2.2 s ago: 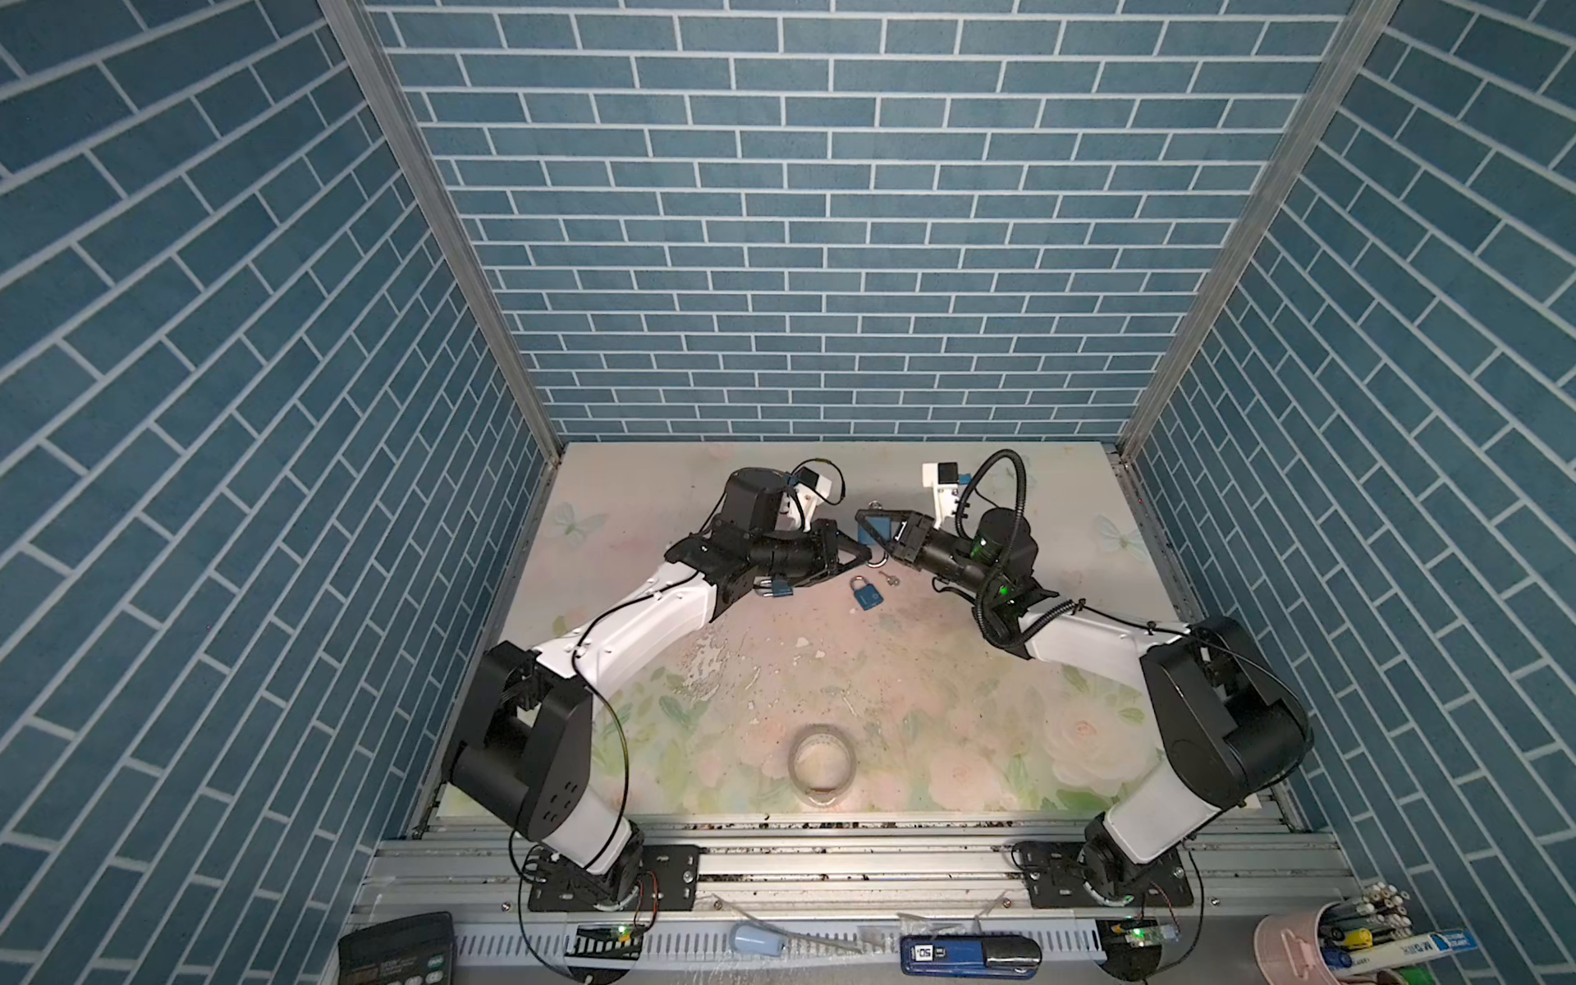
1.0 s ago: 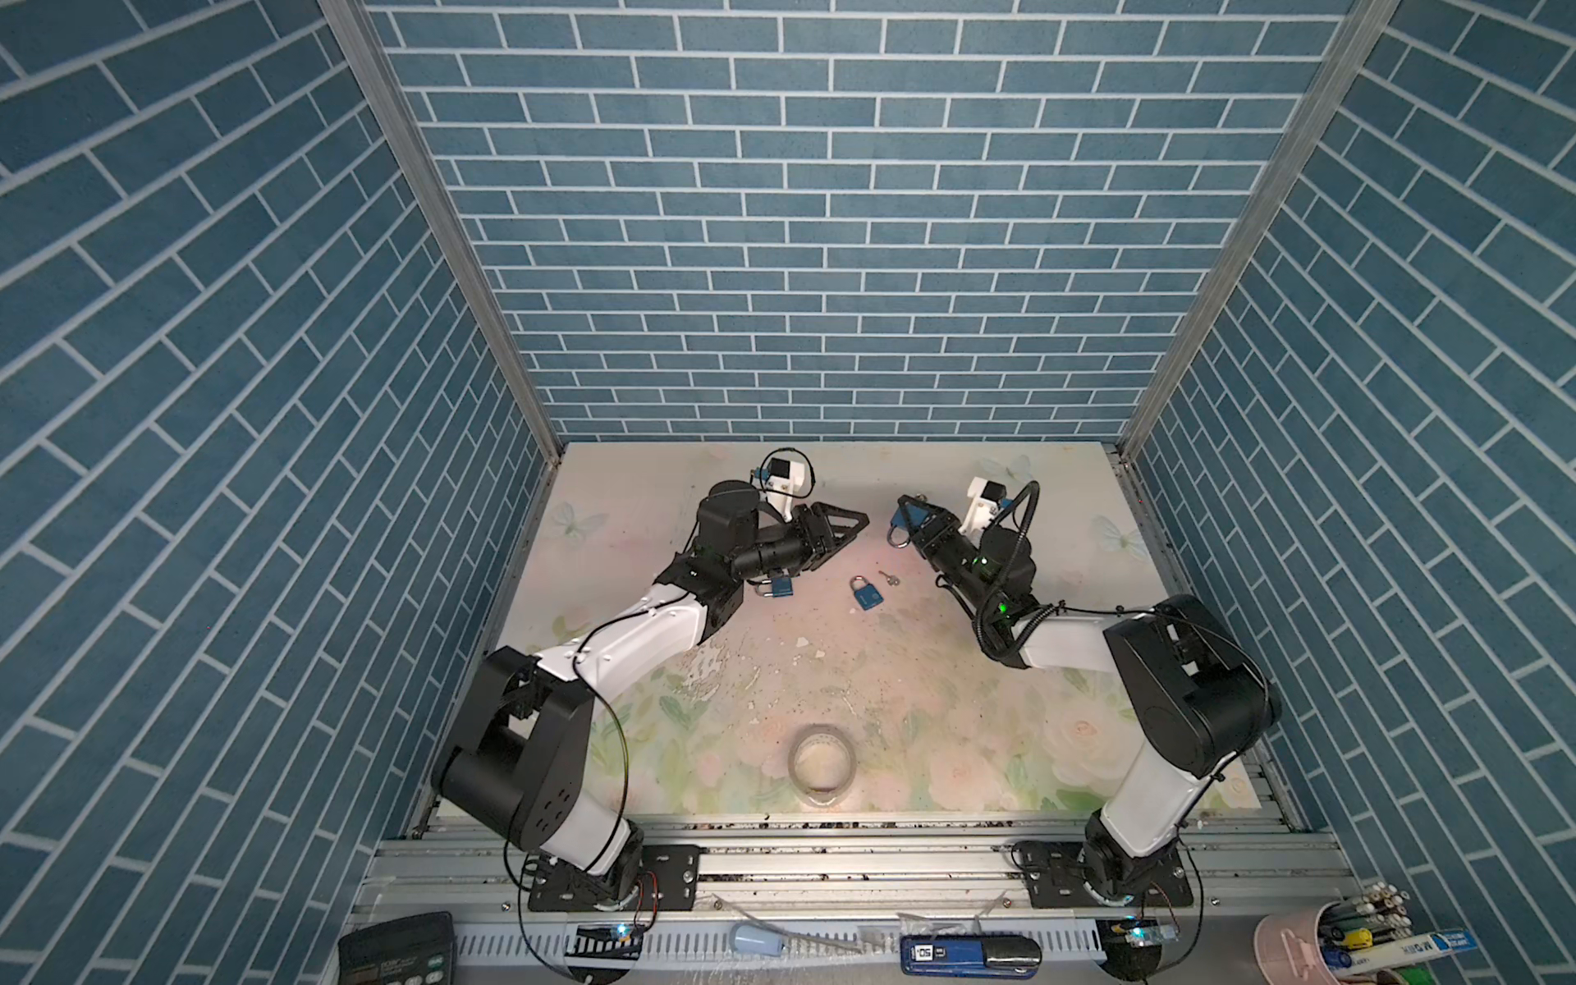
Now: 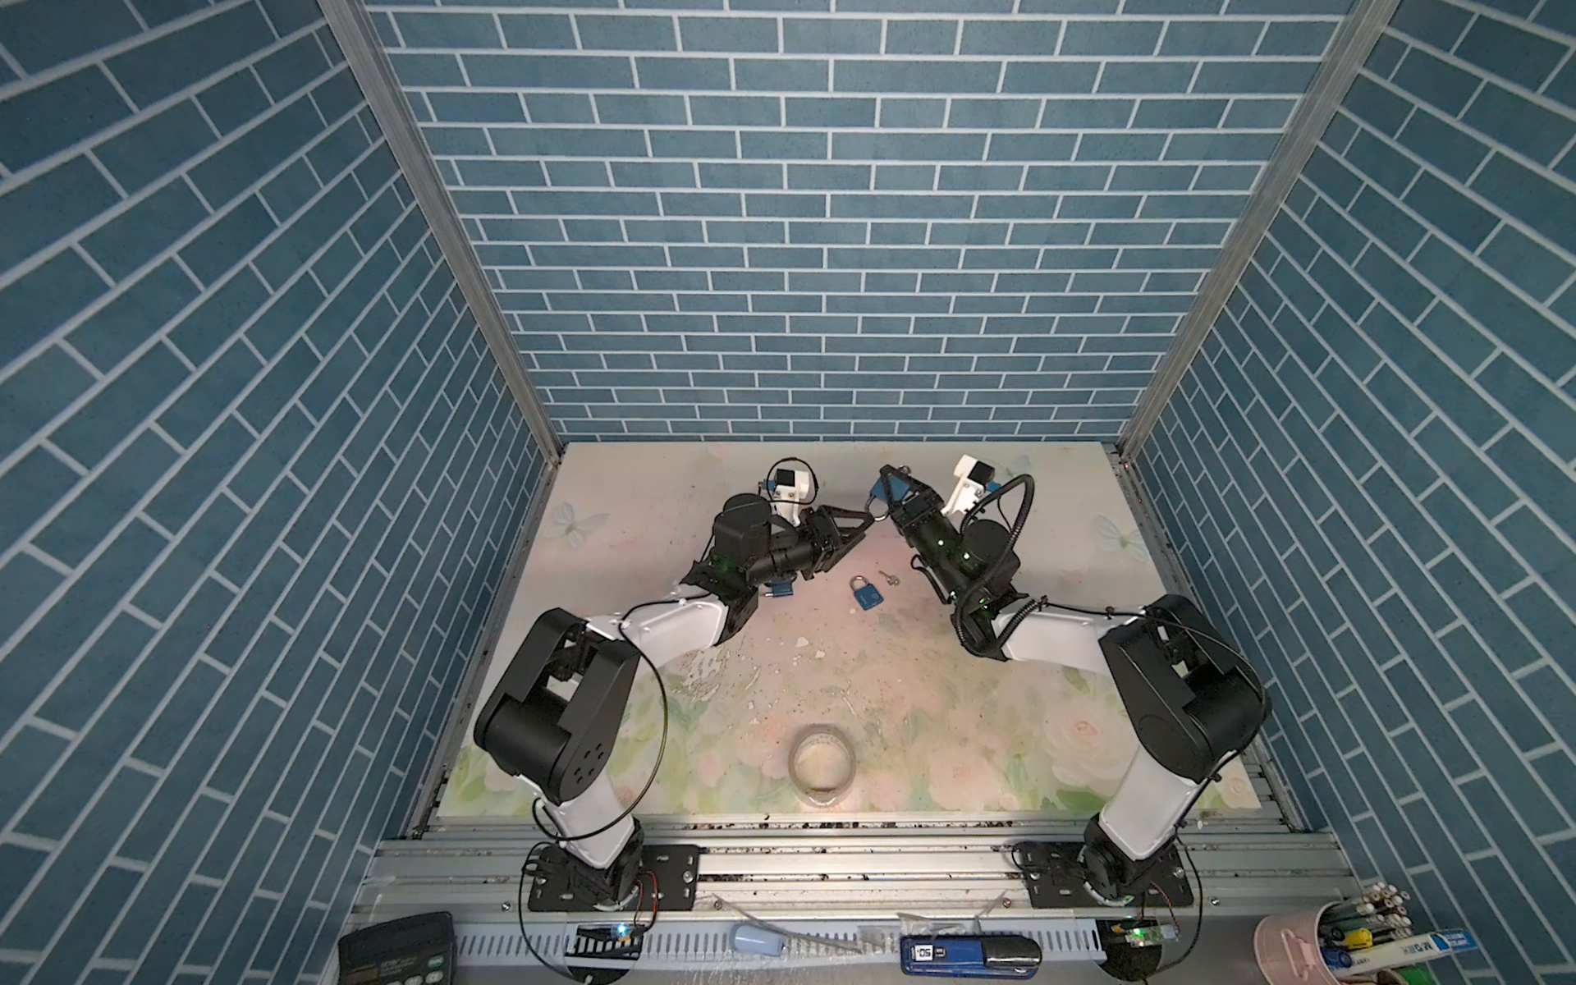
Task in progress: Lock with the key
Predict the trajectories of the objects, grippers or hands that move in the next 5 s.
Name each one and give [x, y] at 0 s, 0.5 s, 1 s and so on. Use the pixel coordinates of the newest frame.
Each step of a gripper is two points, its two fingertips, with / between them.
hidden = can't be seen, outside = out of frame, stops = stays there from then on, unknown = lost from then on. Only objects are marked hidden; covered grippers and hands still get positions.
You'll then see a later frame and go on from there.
large blue padlock: [884, 495] [877, 497] [877, 495] [879, 493] [888, 504] [868, 525] [888, 543] [910, 559] [918, 564] stops
small metal key: hidden hidden hidden hidden hidden [886, 515] [909, 536] [934, 558] [943, 564] stops
robot's left gripper: [864, 532]/[873, 519] [869, 521]/[875, 512] [870, 514]/[874, 507] [874, 507]/[876, 504] [880, 517]/[882, 515] [861, 534]/[863, 532] [886, 518]/[889, 517] [909, 561]/[911, 561] stops
robot's right gripper: [884, 468]/[885, 472] [875, 471]/[877, 474] [875, 469]/[877, 472] [878, 466]/[879, 470] [889, 478]/[890, 482] [931, 478]/[935, 489] [955, 524]/[967, 537] [958, 561]/[969, 570] [953, 564]/[959, 568] [950, 563]/[952, 564] [955, 555]/[955, 556]

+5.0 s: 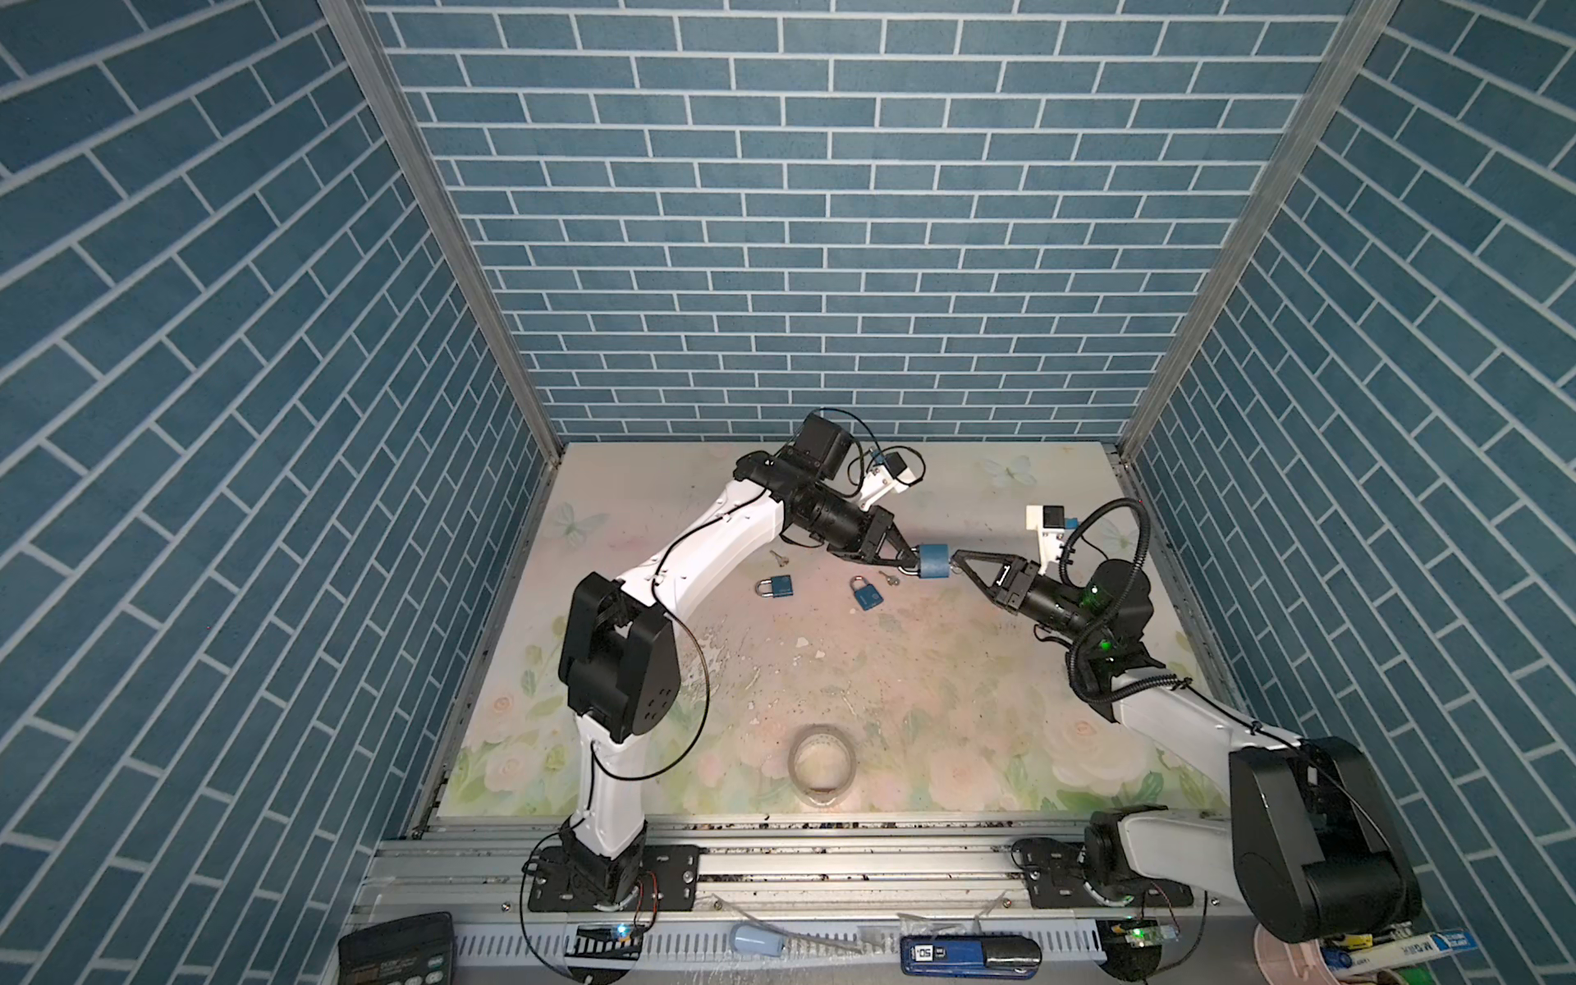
robot's right gripper: [955, 555]/[955, 556] [963, 560]/[963, 561] [978, 578]/[978, 578] [981, 578]/[981, 578] [981, 578]/[982, 578] [976, 579]/[977, 581] [972, 576]/[974, 582] [970, 557]/[971, 561] [966, 558]/[966, 559] [965, 559]/[965, 559] [965, 571]/[965, 571]

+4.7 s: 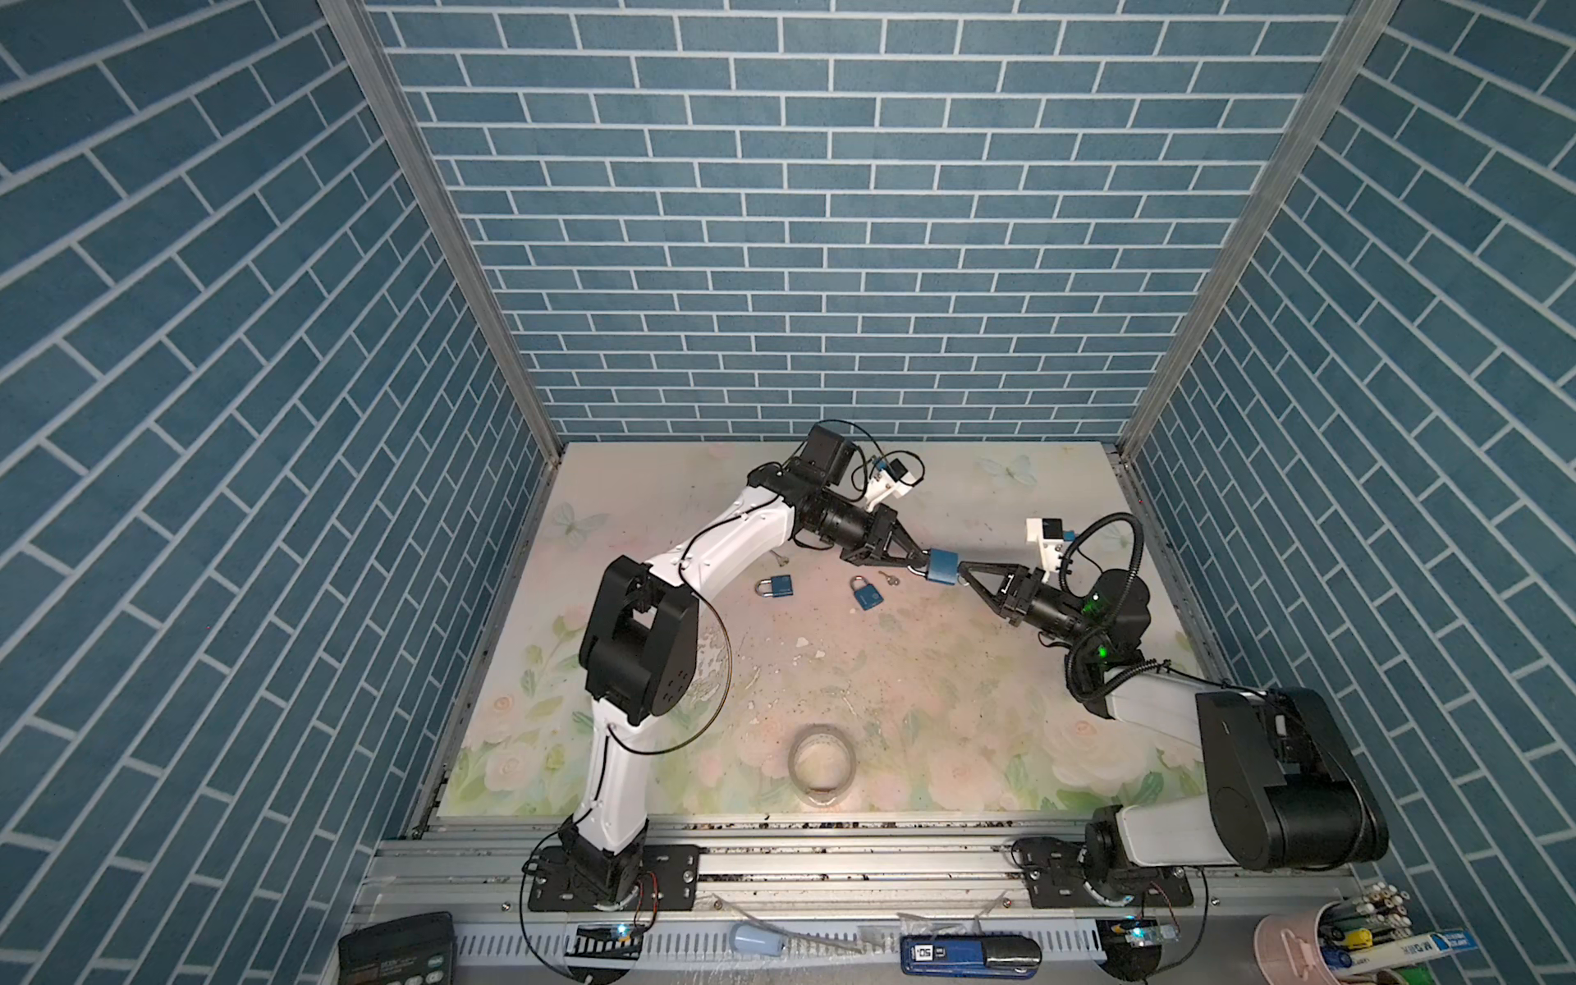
large blue padlock: [936, 564] [936, 571] [925, 566] [915, 561] [911, 562] [936, 592] [957, 616] [962, 626] stops
small metal key: [960, 569] [960, 576] [975, 582] [989, 587] [1005, 594] [1026, 611] [1035, 623] [1036, 633] [1033, 636] [1029, 634] [1021, 617]
robot's left gripper: [922, 561]/[924, 560] [920, 568]/[921, 567] [918, 571]/[920, 571] [886, 540]/[888, 539] [905, 557]/[907, 557] [930, 585]/[933, 585] [955, 613]/[957, 613] [957, 622]/[959, 622] [945, 626]/[955, 626] [932, 615]/[950, 617] [912, 566]/[934, 573]
robot's right gripper: [962, 566]/[962, 566] [969, 576]/[969, 577] [975, 585]/[975, 585] [995, 594]/[995, 594] [1019, 594]/[1020, 595] [1038, 613]/[1039, 613] [1046, 625]/[1047, 626] [1046, 636]/[1046, 636] [1044, 639]/[1044, 639] [1041, 643]/[1041, 643] [1032, 616]/[1032, 617]

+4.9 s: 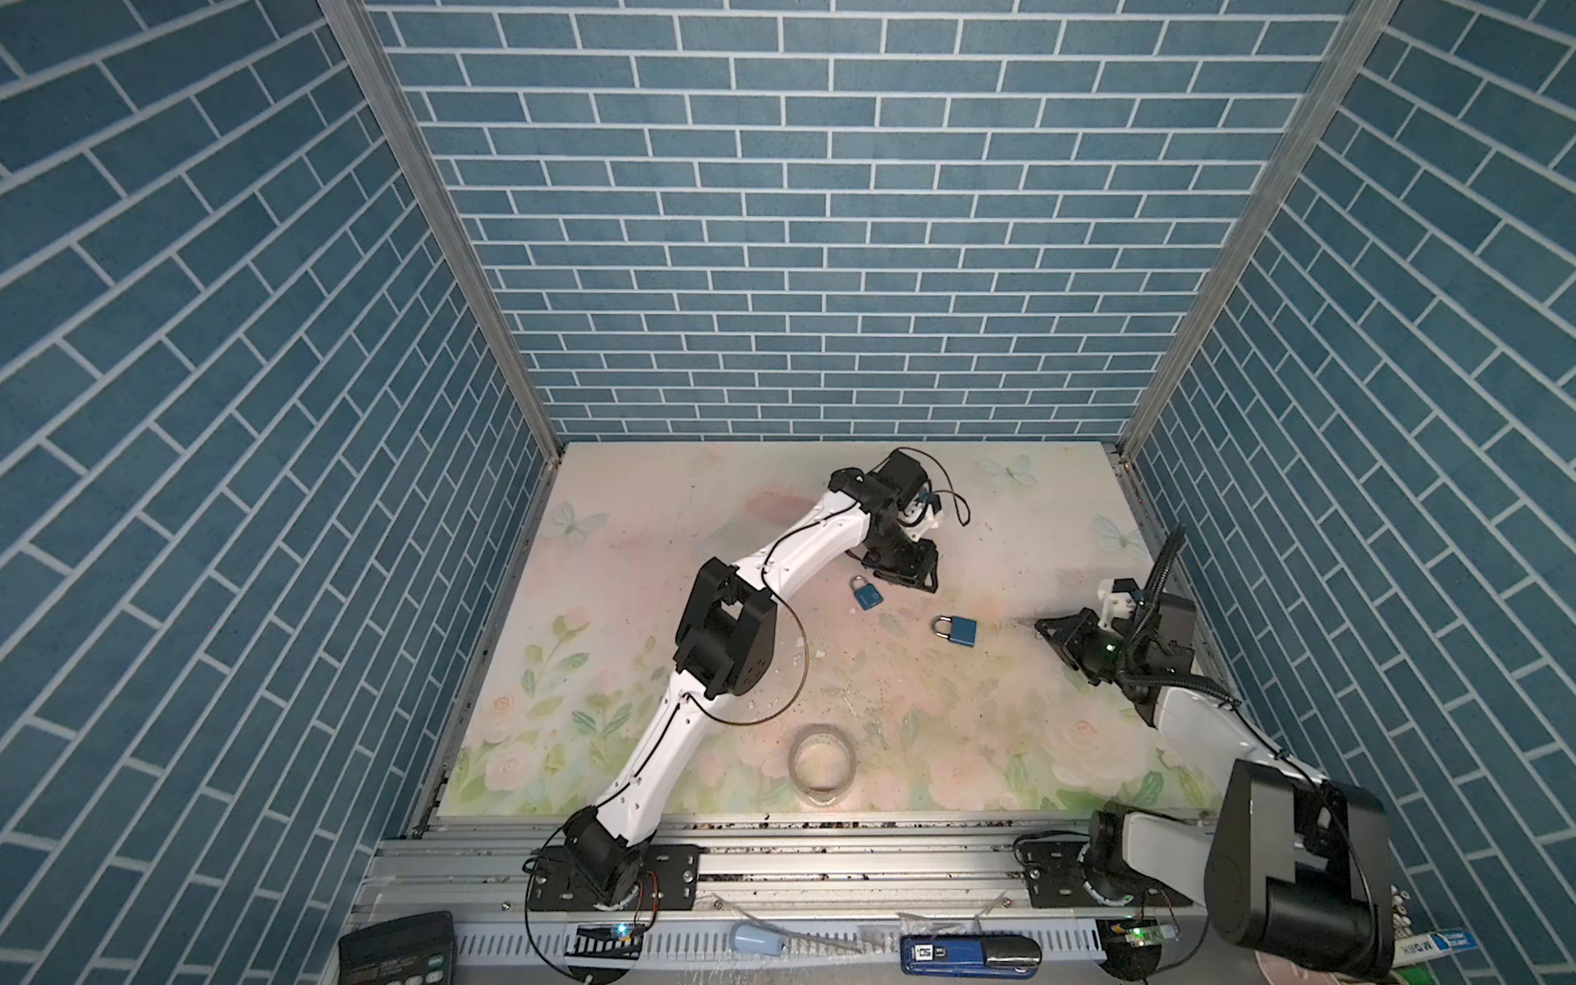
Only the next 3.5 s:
small metal key: [1029, 621] [988, 604] [972, 599] stops
robot's left gripper: [915, 584]/[936, 590] [856, 556]/[882, 566] [765, 561]/[795, 565] [720, 564]/[754, 564] [669, 564]/[733, 557] [609, 564]/[677, 550] [597, 603]/[661, 597] [601, 589]/[664, 583]
robot's right gripper: [1037, 624]/[1038, 624] [995, 602]/[995, 603] [974, 597]/[975, 597] [974, 595]/[977, 597] [977, 590]/[993, 600] [1001, 567]/[1053, 586] [1046, 568]/[1109, 574] [1062, 593]/[1124, 604]

